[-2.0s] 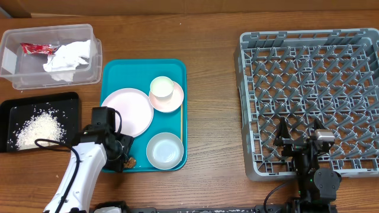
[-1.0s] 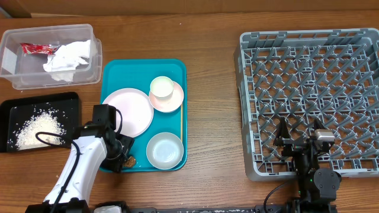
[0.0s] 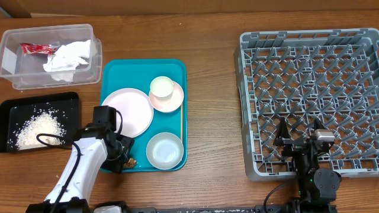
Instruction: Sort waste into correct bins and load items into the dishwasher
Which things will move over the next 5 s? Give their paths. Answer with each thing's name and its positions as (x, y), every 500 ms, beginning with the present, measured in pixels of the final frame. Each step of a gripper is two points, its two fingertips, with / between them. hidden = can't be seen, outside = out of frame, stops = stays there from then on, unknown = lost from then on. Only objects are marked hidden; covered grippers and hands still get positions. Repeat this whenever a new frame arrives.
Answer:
brown food scrap: (129, 162) (129, 161) (130, 160) (129, 158) (127, 149) (125, 139) hidden hidden (68, 111) (66, 110) (64, 109)
robot's left gripper: (121, 166)/(128, 149) (122, 167)/(129, 149) (122, 165)/(128, 149) (123, 166)/(129, 151) (124, 161)/(126, 156) (120, 146)/(122, 141) (91, 113)/(93, 107) (40, 115)/(40, 106) (45, 127)/(46, 111) (38, 112)/(40, 81) (96, 103)/(105, 83)

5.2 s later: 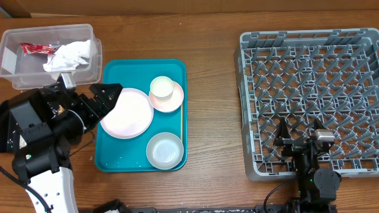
robot's left gripper: (105, 102)/(119, 86) (57, 132)/(73, 103) (41, 130)/(57, 100) (45, 129)/(61, 100) stops
robot's right gripper: (283, 118)/(315, 119) (283, 118)/(315, 119) (283, 118)/(315, 119) (272, 121)/(303, 115) (261, 168)/(274, 132) (273, 137)/(288, 103) (223, 117)/(245, 96) (147, 146)/(169, 124) (140, 158)/(162, 143) (141, 161)/(160, 151) (146, 164)/(155, 158)

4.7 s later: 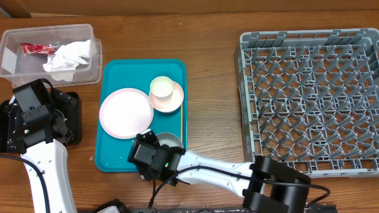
grey bowl: (165, 150) (165, 150) (207, 110) (261, 60) (286, 55) (287, 59) (294, 61) (298, 63) (297, 67) (298, 79) (299, 85)
robot's right gripper: (142, 166)/(158, 157) (149, 162)/(152, 160) (148, 154)/(148, 154) (253, 53)/(253, 53) (287, 51)/(287, 51) (286, 50)/(286, 50) (301, 55)/(301, 57) (298, 50)/(298, 50) (293, 57)/(293, 57) (330, 64)/(331, 68) (314, 61)/(316, 64)

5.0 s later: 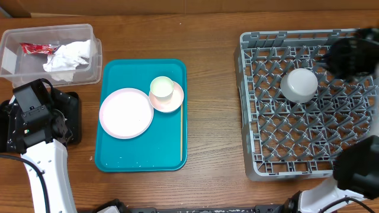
white cup: (162, 88) (162, 88) (162, 88) (163, 89) hidden hidden (308, 73) (297, 92) (293, 108) (290, 112) (287, 112)
robot's right gripper: (314, 61)/(316, 64) (186, 69)/(212, 66) (142, 87)/(164, 79) (145, 101)/(155, 94) (156, 96)/(156, 96) (188, 53)/(188, 53) (311, 48)/(311, 48) (303, 83)/(303, 83) (299, 104)/(299, 104) (300, 105)/(300, 105) (294, 106)/(294, 106)

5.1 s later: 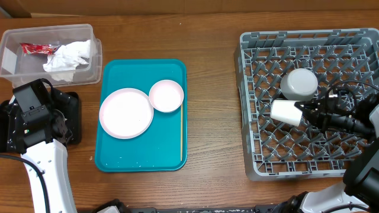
white cup: (286, 112) (294, 117) (300, 121) (300, 121) (300, 121) (301, 125) stops
small pink bowl: (166, 96) (166, 96) (166, 96) (166, 96) (166, 96) (166, 96) (166, 96) (166, 96) (166, 96) (165, 92) (164, 88)
robot's right gripper: (295, 105)/(295, 106) (305, 103)/(305, 106) (332, 108)/(333, 110) (303, 101)/(303, 102) (301, 116)/(301, 116) (311, 120)/(311, 120) (235, 63)/(251, 65) (158, 108)/(178, 96) (160, 122)/(173, 106) (160, 130)/(171, 112) (158, 116)/(168, 100)

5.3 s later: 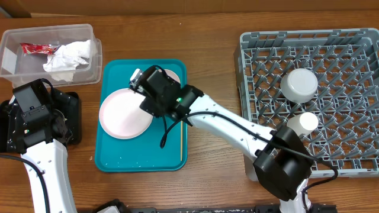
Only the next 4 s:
small pink bowl: (163, 85) (163, 86) (163, 86) (166, 89) (167, 93) (176, 80) (197, 46) (277, 58) (342, 67)
robot's right gripper: (150, 102)/(161, 82) (157, 112)/(167, 94) (159, 114)/(167, 98) (160, 121)/(167, 106) (162, 115)/(166, 107) (164, 109)/(164, 109) (185, 61)/(185, 61) (351, 33)/(351, 33) (342, 65)/(342, 65)

